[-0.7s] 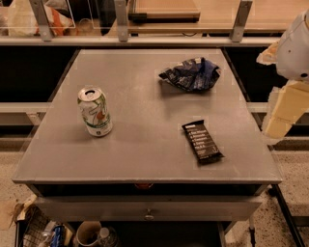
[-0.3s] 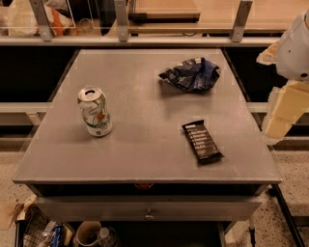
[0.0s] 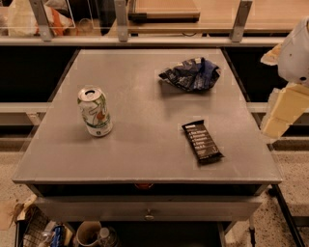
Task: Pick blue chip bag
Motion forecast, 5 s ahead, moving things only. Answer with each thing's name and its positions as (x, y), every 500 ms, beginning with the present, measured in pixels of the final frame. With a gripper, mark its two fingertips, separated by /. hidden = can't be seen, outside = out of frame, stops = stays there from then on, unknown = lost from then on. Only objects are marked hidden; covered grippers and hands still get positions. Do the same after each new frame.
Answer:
robot gripper with yellow fingers: (267, 139)/(262, 60) (265, 137)/(284, 67) (263, 127)/(300, 69) (260, 115)/(307, 66) (255, 104)/(306, 59) (250, 93)/(303, 52) (238, 87)/(288, 46) (223, 83)/(268, 40) (209, 81)/(250, 38) (197, 80)/(237, 39) (193, 84)/(232, 46)

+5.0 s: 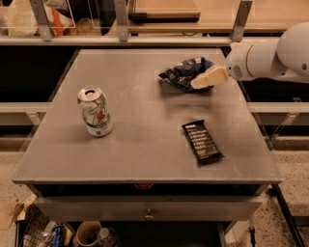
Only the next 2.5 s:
blue chip bag: (191, 75) (191, 75) (192, 74) (192, 74) (196, 68) (199, 52)
robot gripper with yellow fingers: (193, 84)/(232, 46) (190, 86)/(223, 52) (192, 85)/(217, 59) (196, 82)/(213, 66) (201, 75)/(213, 63) (204, 60)/(217, 48)

